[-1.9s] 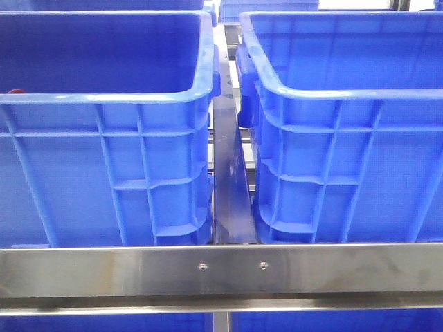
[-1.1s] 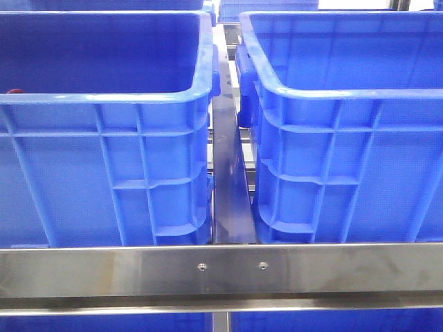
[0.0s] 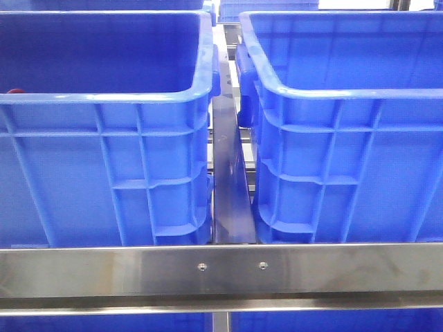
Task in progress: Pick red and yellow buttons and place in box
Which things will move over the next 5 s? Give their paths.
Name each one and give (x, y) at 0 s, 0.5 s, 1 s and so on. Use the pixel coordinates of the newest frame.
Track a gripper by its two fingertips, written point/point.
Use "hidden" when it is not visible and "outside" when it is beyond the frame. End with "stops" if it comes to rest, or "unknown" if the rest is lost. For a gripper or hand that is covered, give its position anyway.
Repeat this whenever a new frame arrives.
red push button: (21, 101) (21, 101) (21, 101) (21, 101) hidden hidden (21, 101) (26, 101) (33, 101) (39, 98) (38, 75)
left gripper: outside outside outside outside (29, 64)/(19, 98) (31, 66)/(22, 100) (26, 72)/(14, 103) (27, 83)/(15, 105) (30, 94)/(18, 107) (32, 100)/(20, 105) (27, 93)/(15, 95)

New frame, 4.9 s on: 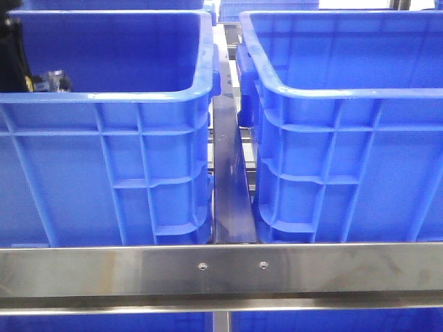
red push button: (42, 84) (23, 43) (11, 18) hidden hidden hidden hidden hidden hidden hidden hidden

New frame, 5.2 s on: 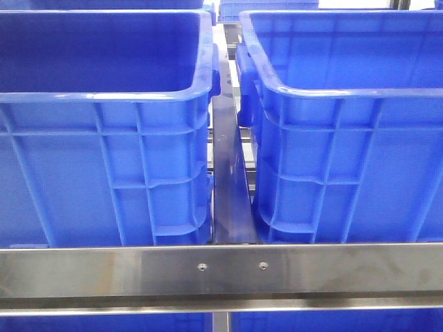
red push button: hidden hidden hidden hidden hidden hidden hidden (334, 69) (326, 86) (324, 95) (328, 98)
right gripper: outside outside outside outside outside outside outside (329, 53)/(350, 74) (323, 74)/(343, 94) (323, 83)/(344, 107) (323, 79)/(356, 118)

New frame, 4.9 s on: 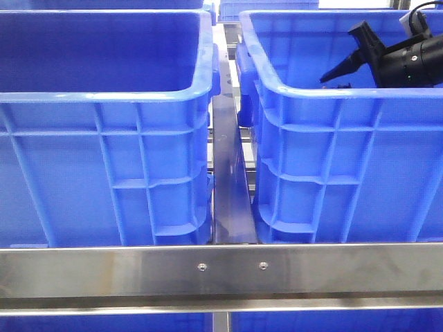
right gripper: (320, 81)/(353, 119) (334, 73)/(367, 113) (338, 56)/(371, 89) outside outside outside outside outside outside outside outside

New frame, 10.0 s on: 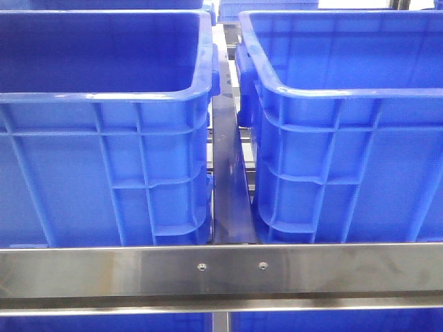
yellow push button: hidden hidden hidden hidden hidden (72, 1) (62, 3) (62, 4) (51, 1) (77, 4) (121, 5)

